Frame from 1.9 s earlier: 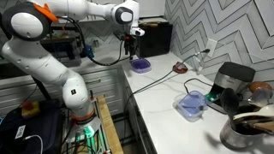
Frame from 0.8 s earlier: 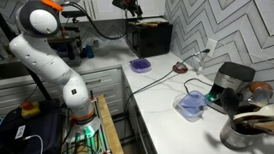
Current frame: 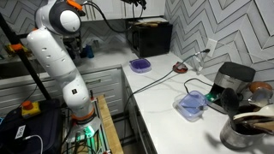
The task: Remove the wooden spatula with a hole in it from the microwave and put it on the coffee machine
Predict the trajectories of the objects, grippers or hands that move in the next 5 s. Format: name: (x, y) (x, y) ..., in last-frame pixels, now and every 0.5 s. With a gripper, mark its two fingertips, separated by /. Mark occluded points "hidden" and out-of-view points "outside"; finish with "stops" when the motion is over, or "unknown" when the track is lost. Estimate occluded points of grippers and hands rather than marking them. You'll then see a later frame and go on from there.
gripper: (145, 9)/(138, 7) (147, 16)/(140, 14) (147, 15)/(139, 14) (148, 19)/(141, 17) (148, 20)/(142, 19) (149, 20)/(143, 19) (149, 18)/(142, 17) (149, 18)/(143, 17) (148, 23)/(143, 21) (147, 25)/(145, 23) (147, 24)/(145, 24)

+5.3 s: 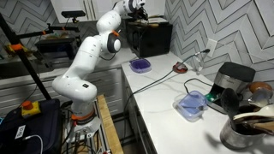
wooden spatula with a hole: (149, 19) (150, 9) (151, 9) (151, 7) (149, 7) (152, 7) (157, 6) (161, 6) (164, 6) (188, 8) (202, 13)
gripper: (147, 20)/(146, 20) (150, 11)/(149, 11) (150, 11)/(150, 11) (151, 10)/(151, 9) (145, 11)/(146, 10) (150, 11)/(152, 10) (152, 10)/(154, 9) (152, 10)/(155, 9) (159, 9)/(162, 8) (177, 10)/(182, 9) (188, 17)/(192, 16)

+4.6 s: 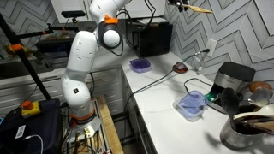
wooden spatula with a hole: (192, 8) (205, 14) (224, 33) (242, 52) (246, 53) (247, 58) (247, 66) (244, 71) (241, 69) (245, 68) (245, 70)
gripper: (182, 11)/(186, 10) (188, 17)/(192, 16) (215, 34)/(219, 33) (221, 57)/(224, 57) (238, 49)/(241, 48) (239, 56)/(242, 54) (232, 66)/(236, 64) (233, 71)/(236, 70) (228, 67)/(232, 66) (231, 66)/(234, 65) (232, 68)/(237, 65)

